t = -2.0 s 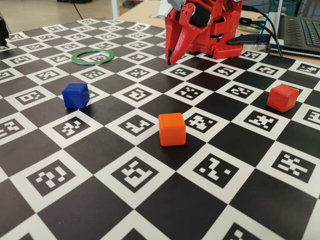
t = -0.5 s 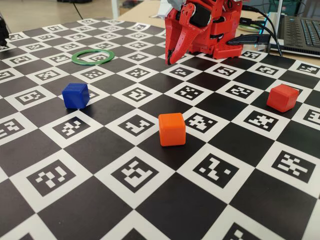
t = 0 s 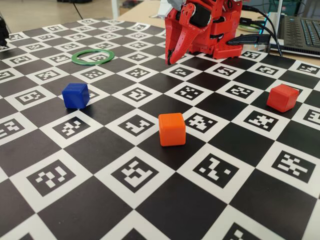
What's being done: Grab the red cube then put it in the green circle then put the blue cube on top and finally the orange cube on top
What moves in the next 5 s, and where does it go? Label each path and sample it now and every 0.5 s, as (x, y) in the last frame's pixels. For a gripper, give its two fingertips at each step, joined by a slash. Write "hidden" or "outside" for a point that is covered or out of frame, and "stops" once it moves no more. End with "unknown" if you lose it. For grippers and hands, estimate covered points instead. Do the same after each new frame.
red robot gripper: (171, 64)/(167, 64) (171, 64)/(167, 64) (172, 64)/(169, 65) outside outside outside (300, 70)/(314, 55) (288, 88)/(302, 73) (274, 111)/(287, 95) (266, 111)/(288, 95) (258, 111)/(290, 95)

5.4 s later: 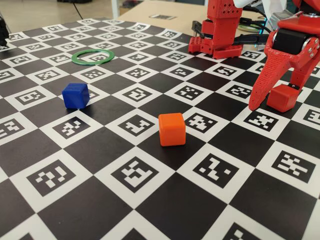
red cube: (282, 98) (282, 98) (263, 82) (163, 37) (105, 11) (92, 16) (90, 36) (93, 44) (94, 49) stops
red robot gripper: (252, 110)/(290, 95) (266, 112)/(288, 99) (250, 94)/(269, 83) (154, 49)/(170, 38) (93, 20)/(111, 14) (82, 25)/(98, 19) (81, 44)/(97, 38) (83, 53)/(99, 46) (84, 58)/(100, 52) (82, 58)/(101, 52) (82, 57)/(102, 50)

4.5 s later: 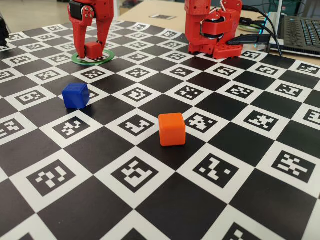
red robot gripper: (82, 58)/(101, 52) (82, 57)/(102, 50) (68, 45)/(102, 41) (53, 33)/(101, 32) (41, 29)/(100, 30) (43, 61)/(99, 55) (46, 93)/(99, 80) (47, 112)/(94, 94) (46, 110)/(85, 93) (55, 116)/(83, 95) (64, 111)/(83, 95)

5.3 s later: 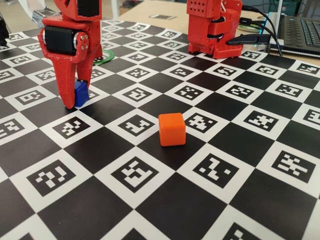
blue cube: (77, 94) (80, 38) (82, 3) (88, 10) (93, 23) (91, 31) (94, 33) (95, 35) stops
red robot gripper: (70, 109)/(82, 94) (70, 50)/(87, 39) (70, 12)/(90, 5) (77, 19)/(95, 14) (82, 32)/(100, 28) (82, 39)/(98, 34) (85, 42)/(102, 37) (86, 44)/(103, 39) (85, 45)/(103, 40) (74, 35)/(106, 32) (100, 45)/(138, 39)

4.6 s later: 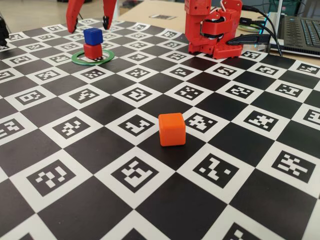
orange cube: (172, 130) (172, 130) (172, 130) (172, 130) (172, 130) (172, 130) (172, 130) (171, 130) (170, 125) (142, 46) hidden
red robot gripper: (71, 33)/(106, 29) (108, 49)/(146, 41) (144, 64)/(185, 52) (157, 122)/(196, 97) (152, 149)/(190, 118) (152, 160)/(181, 125) (159, 166)/(174, 126) (173, 170)/(173, 129) (170, 147)/(170, 125) (136, 62)/(148, 46) outside

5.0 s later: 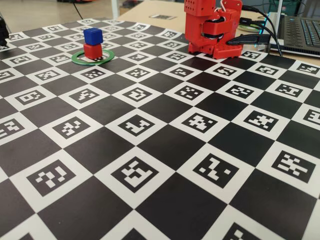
orange cube: hidden (92, 1) (93, 9) (94, 16) (94, 21) stops
red robot gripper: outside (81, 8)/(100, 4) (82, 17)/(101, 14) (84, 25)/(102, 21) (84, 30)/(102, 25) (83, 32)/(102, 27) (80, 29)/(104, 25) (72, 15)/(106, 13) (97, 24)/(117, 25) (129, 43)/(132, 46) (150, 54)/(149, 56)

